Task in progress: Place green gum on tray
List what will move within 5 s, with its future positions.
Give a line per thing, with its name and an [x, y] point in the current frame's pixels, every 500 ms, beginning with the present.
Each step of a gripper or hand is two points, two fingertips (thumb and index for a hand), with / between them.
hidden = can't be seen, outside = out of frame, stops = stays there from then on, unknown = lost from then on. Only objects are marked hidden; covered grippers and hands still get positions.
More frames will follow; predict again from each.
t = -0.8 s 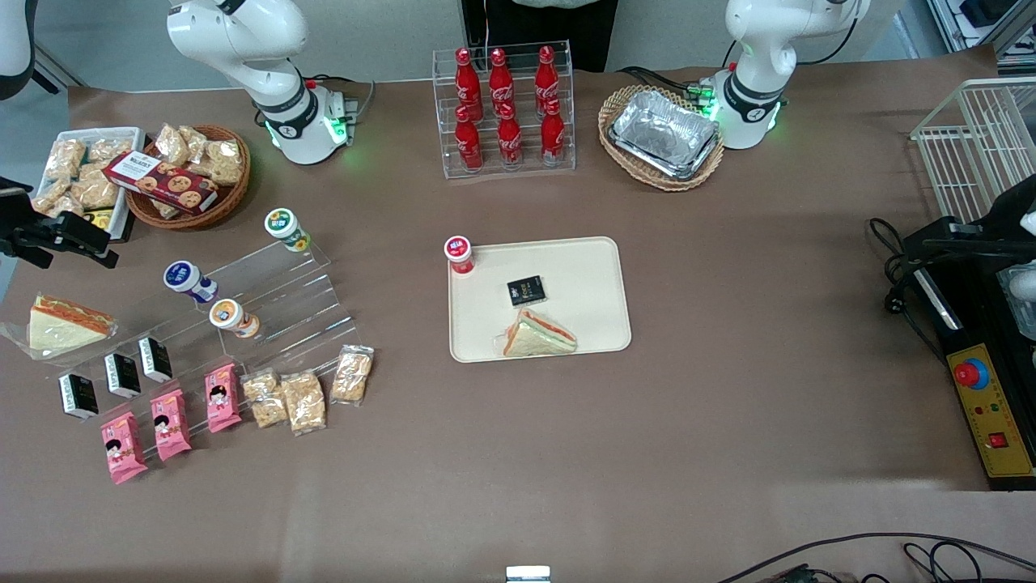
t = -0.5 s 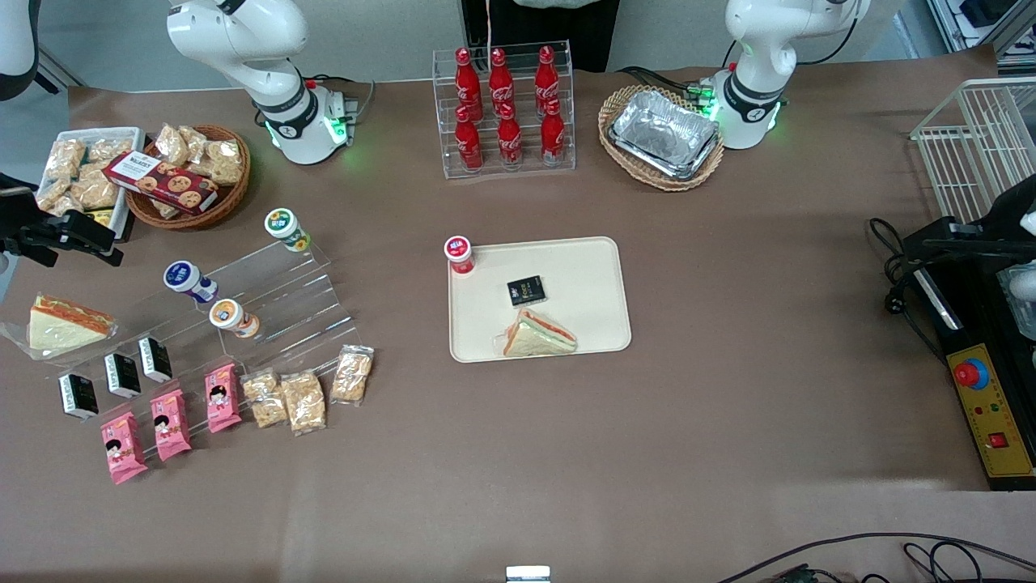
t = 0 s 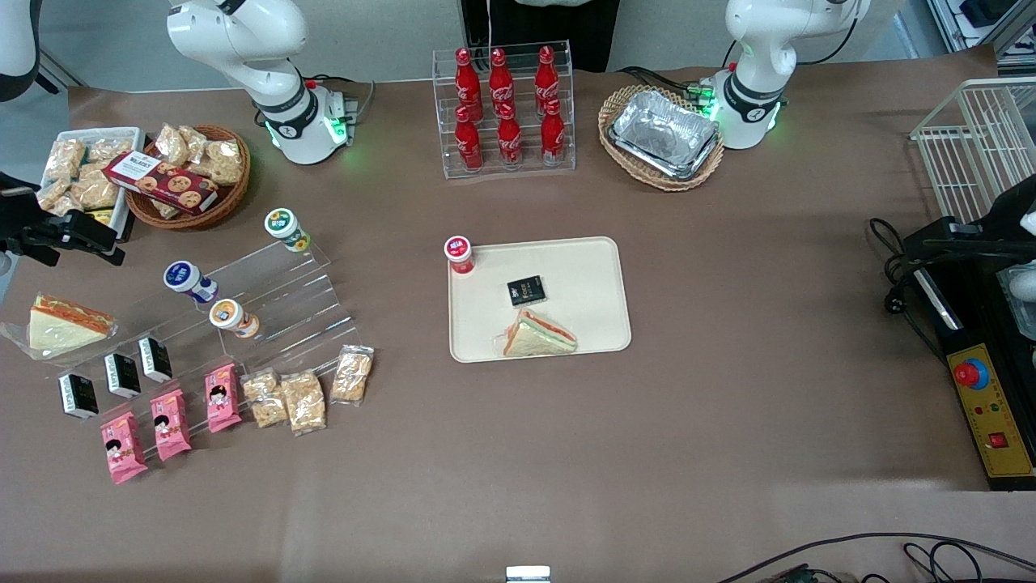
gripper: [62, 260]/[122, 259] [73, 258]/[131, 256] [116, 242]/[171, 244] [184, 207]/[236, 210] [209, 214]/[257, 217] [231, 217]/[278, 219] [245, 223]/[290, 224] [265, 226]/[309, 226] [267, 223]/[310, 224] [273, 222]/[308, 223] [278, 227]/[305, 228]

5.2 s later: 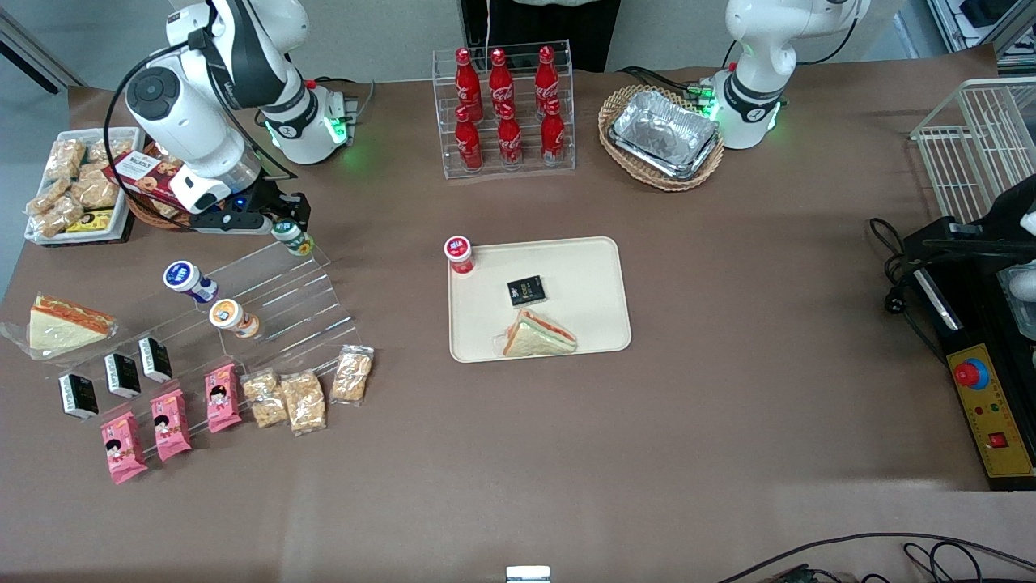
green gum bottle: [291, 236] [288, 205] [388, 200] [493, 224] [491, 243] [488, 262] [487, 270] stops
human hand: outside outside outside [600, 12]/[601, 19] [559, 21]/[557, 31] [517, 31]/[512, 43] [510, 33]/[504, 46] [531, 28]/[525, 40] [548, 24]/[542, 35] [544, 23]/[537, 34] [539, 23]/[533, 33]
gripper: [277, 228]/[304, 229] [259, 192]/[292, 190] [375, 183]/[408, 186] [488, 214]/[517, 220] [481, 241]/[506, 248] [480, 257]/[505, 264] [479, 260]/[507, 268] [475, 254]/[514, 265] [397, 233]/[448, 242] [218, 269]/[280, 267] [90, 256]/[152, 253]

